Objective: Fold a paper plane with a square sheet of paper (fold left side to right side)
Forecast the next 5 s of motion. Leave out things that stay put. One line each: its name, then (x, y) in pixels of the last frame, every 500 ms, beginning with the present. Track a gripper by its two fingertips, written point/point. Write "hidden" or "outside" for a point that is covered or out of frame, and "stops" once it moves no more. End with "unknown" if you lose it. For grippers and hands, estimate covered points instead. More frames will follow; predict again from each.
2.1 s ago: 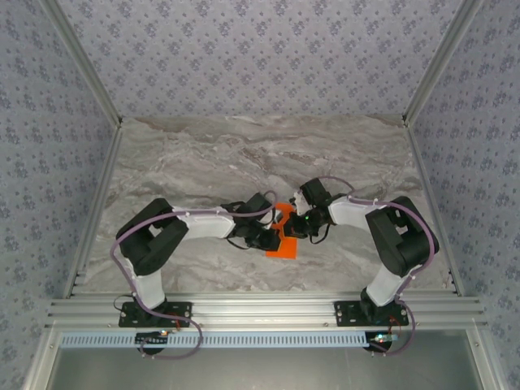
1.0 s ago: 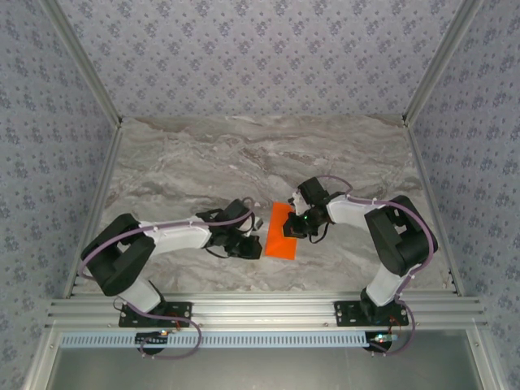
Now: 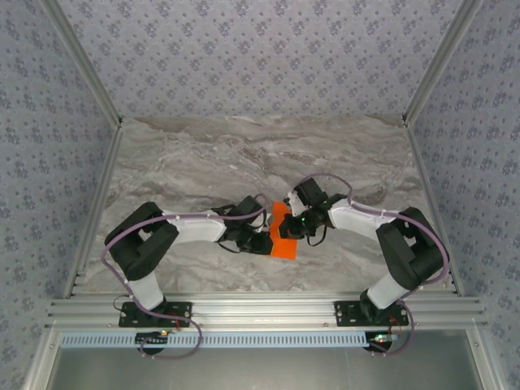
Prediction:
robot's left gripper: (268, 252)/(270, 252) (268, 252)/(269, 252) (269, 251)/(270, 251) (270, 250)/(271, 250) (269, 250)/(271, 250) (253, 249)/(258, 250) (260, 234)/(269, 234) (266, 232)/(273, 232) (268, 233)/(268, 233) (266, 228)/(266, 228) (262, 231)/(263, 231)
robot's right gripper: (280, 236)/(280, 236) (277, 244)/(277, 244) (285, 240)/(285, 240) (298, 234)/(298, 234) (303, 233)/(303, 233) (304, 225)/(308, 227) (298, 227)/(306, 230) (297, 226)/(305, 230) (294, 228)/(302, 231) (287, 229)/(295, 232) (284, 231)/(292, 236)

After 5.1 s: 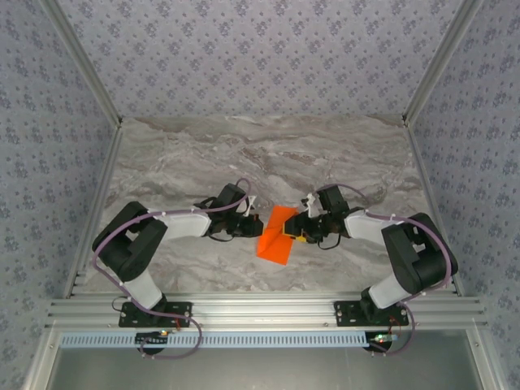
orange paper sheet: (278, 235) (278, 235) (278, 235) (278, 235) (280, 204) (283, 166) (277, 154) (271, 161) (268, 180) (262, 205) (260, 227)
robot's left gripper: (262, 231)/(263, 231) (262, 231)/(263, 231) (262, 231)/(263, 231) (261, 231)/(264, 231) (243, 207)/(258, 205) (242, 176)/(251, 171) (265, 166)/(268, 167) (265, 168)/(266, 168) (267, 199)/(267, 199) (237, 220)/(237, 220) (254, 233)/(255, 233)
robot's right gripper: (282, 232)/(291, 236) (279, 229)/(289, 234) (278, 226)/(290, 232) (275, 230)/(283, 234) (283, 222)/(283, 222) (293, 168)/(293, 168) (275, 162)/(275, 162) (274, 164)/(274, 163) (302, 174)/(316, 174) (339, 198)/(363, 205) (342, 208)/(367, 216)

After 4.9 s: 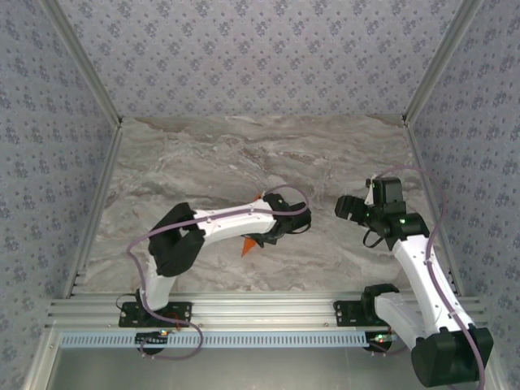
orange paper sheet: (258, 226) (268, 230) (273, 232) stops
robot's left gripper: (251, 230)/(251, 230) (270, 233)/(276, 235) (272, 225)/(292, 229) (240, 229)/(256, 224) (249, 228)/(262, 223) (249, 230)/(262, 224) (247, 230)/(260, 225) (252, 229)/(266, 224) (255, 232)/(269, 227) (258, 237)/(272, 232) (259, 239)/(271, 234)
robot's right gripper: (341, 206)/(366, 214) (344, 210)/(369, 219) (334, 214)/(358, 222) (292, 224)/(310, 227) (275, 209)/(284, 211) (275, 212)/(284, 214) (271, 210)/(280, 211) (275, 213)/(283, 215) stops

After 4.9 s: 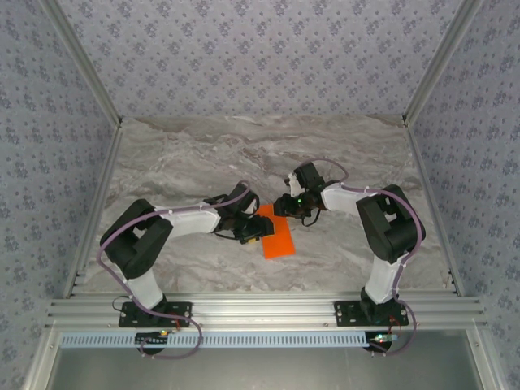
robot's right gripper: (275, 213)/(283, 214) (275, 213)/(282, 214) (275, 213)/(282, 214) (274, 213)/(282, 214) (274, 213)/(282, 214) (274, 213)/(282, 214) (274, 213)/(282, 214) (274, 206)/(290, 207) (276, 259)/(293, 243) (267, 264)/(282, 242) (266, 254)/(273, 244)

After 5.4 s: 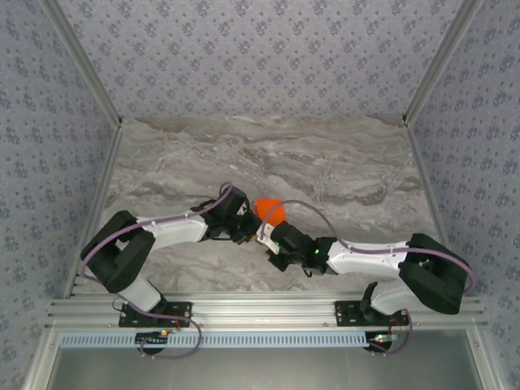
robot's left gripper: (261, 233)/(263, 231) (242, 219)/(250, 213) (267, 200)/(270, 198) (272, 212)/(275, 210) stops
robot's right gripper: (269, 248)/(269, 248) (269, 249)/(269, 249) (267, 247)/(267, 247) (266, 245)/(266, 245) (268, 244)/(268, 244) (272, 241)/(272, 241) (275, 233)/(275, 233) stops

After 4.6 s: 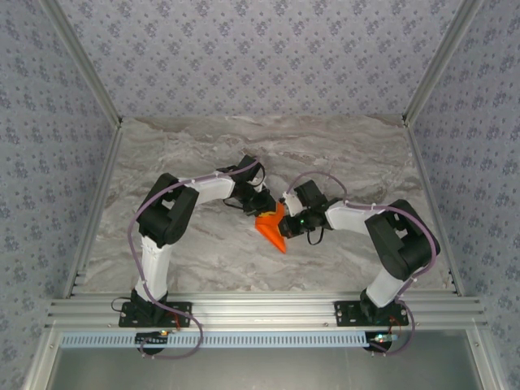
robot's left gripper: (272, 214)/(275, 213) (272, 214)/(275, 213) (272, 214)/(275, 213) (272, 214)/(275, 213) (272, 214)/(275, 213) (272, 214)/(275, 213) (270, 213)/(274, 211) (254, 198)/(257, 197) (260, 228)/(262, 227) (268, 232)/(270, 232) (267, 233)/(269, 233)

